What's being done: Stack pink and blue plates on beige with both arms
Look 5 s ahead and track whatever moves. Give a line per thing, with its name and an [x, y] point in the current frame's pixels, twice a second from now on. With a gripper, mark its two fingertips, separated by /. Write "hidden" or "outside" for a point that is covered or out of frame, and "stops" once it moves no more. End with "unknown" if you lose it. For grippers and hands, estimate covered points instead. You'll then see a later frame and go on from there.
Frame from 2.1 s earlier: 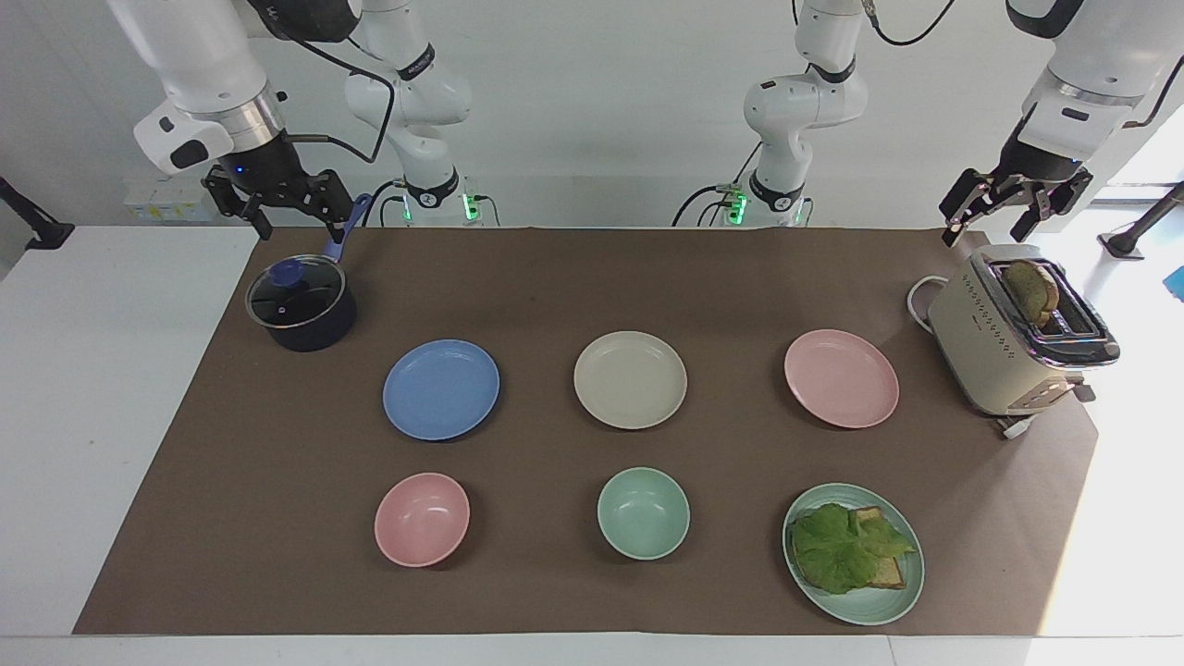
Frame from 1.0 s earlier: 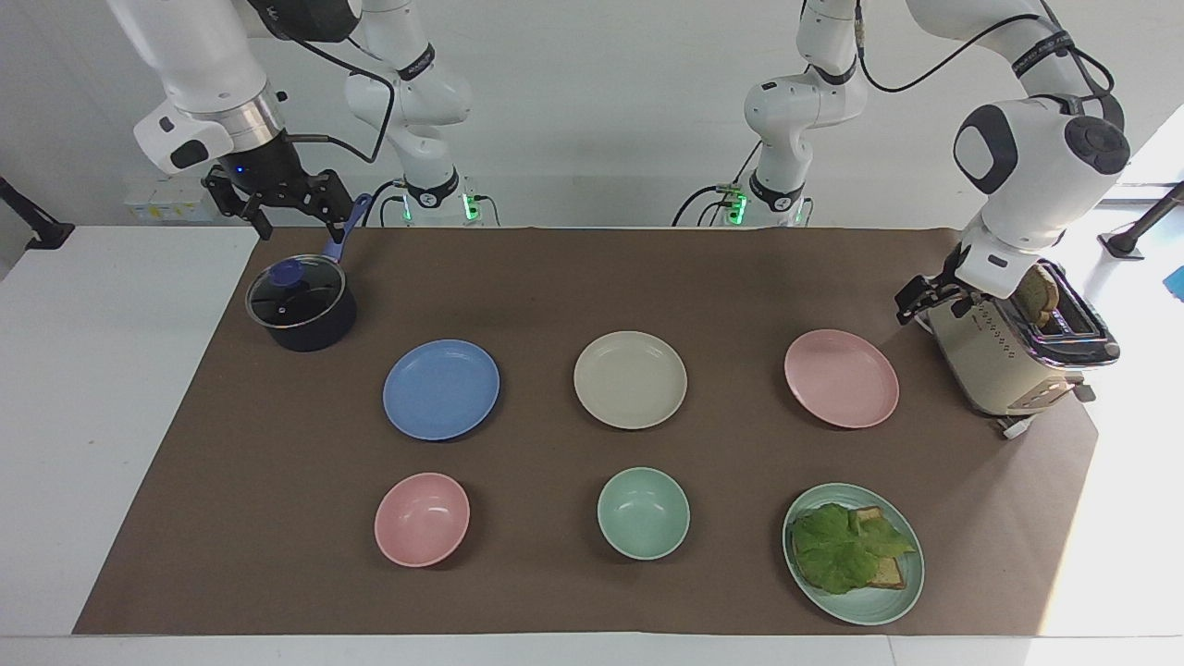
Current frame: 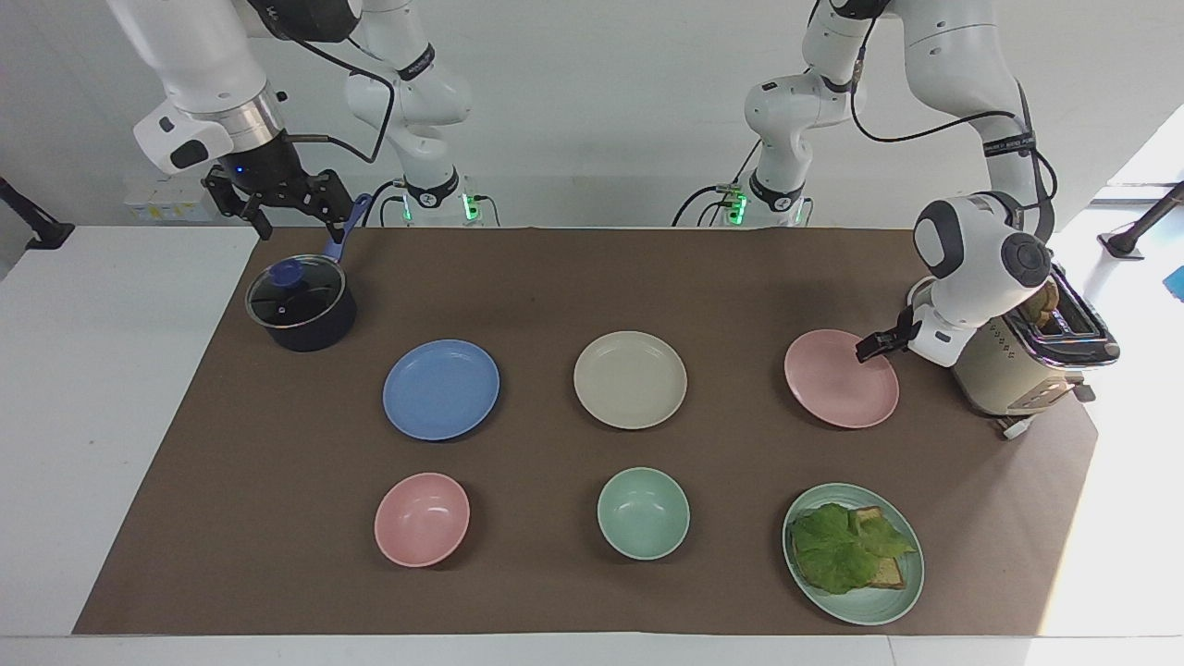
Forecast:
pink plate: [842, 377] [840, 377] [824, 365] [737, 345] [634, 362] [631, 377] stops
robot's left gripper: [862, 359]/[902, 348] [867, 358]/[879, 353] [868, 343]/[870, 342] [794, 320]/[795, 319] [679, 341]/[681, 340] [678, 356]/[702, 349] [816, 336]/[867, 330] [889, 241]/[948, 238] stops
robot's right gripper: [269, 234]/[337, 238] [269, 234]/[337, 238] [269, 234]/[337, 238] [269, 234]/[337, 238] [269, 234]/[337, 238] [268, 234]/[335, 238] [260, 248]/[327, 252] [306, 315]/[366, 317] [349, 366]/[400, 368] [364, 387]/[410, 390] [388, 392]/[407, 394]

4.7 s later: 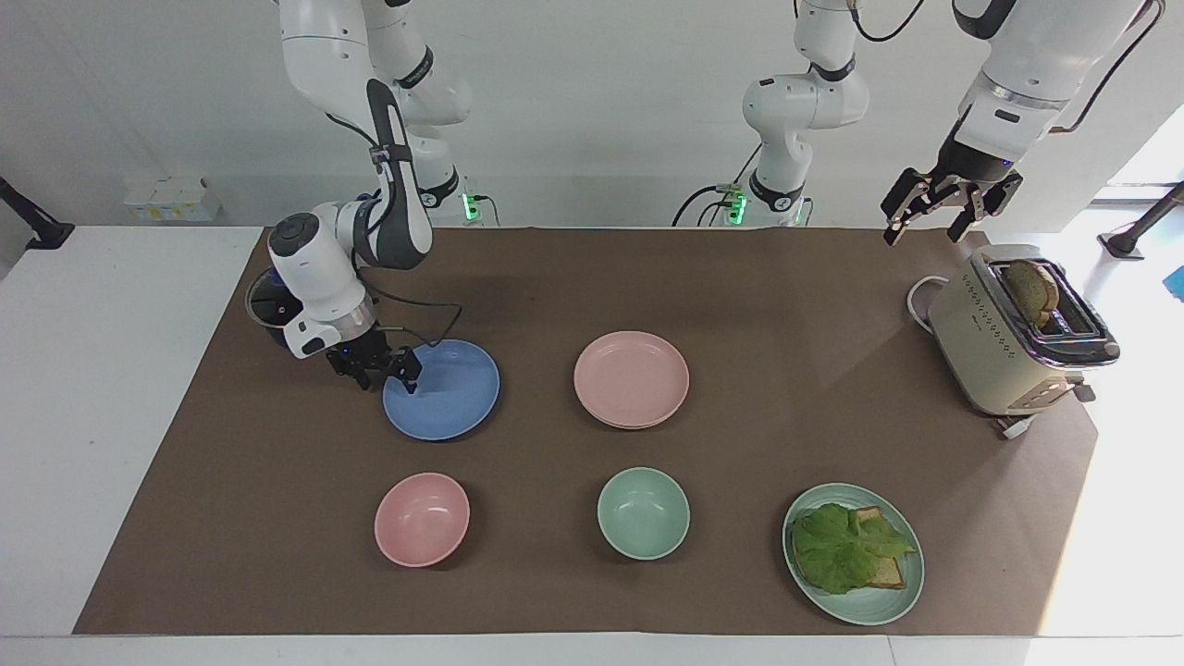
blue plate: [440, 388] [451, 390] [464, 372] [545, 342] [592, 353] [628, 365] [632, 369] stops
robot's left gripper: [894, 240]/[953, 236] [894, 240]/[953, 236] [884, 244]/[944, 241] [900, 250]/[961, 247] [908, 249]/[969, 245] [908, 248]/[969, 245] [909, 249]/[969, 245] [917, 244]/[976, 238] stops
robot's right gripper: [368, 388]/[411, 391] [397, 393]/[404, 394] [408, 370]/[410, 370] [489, 337]/[491, 337] [562, 354]/[565, 354] [574, 364]/[576, 363] [576, 368]/[579, 368] [569, 372]/[588, 371] [492, 358]/[544, 358] [336, 312]/[391, 318] [277, 248]/[339, 257]

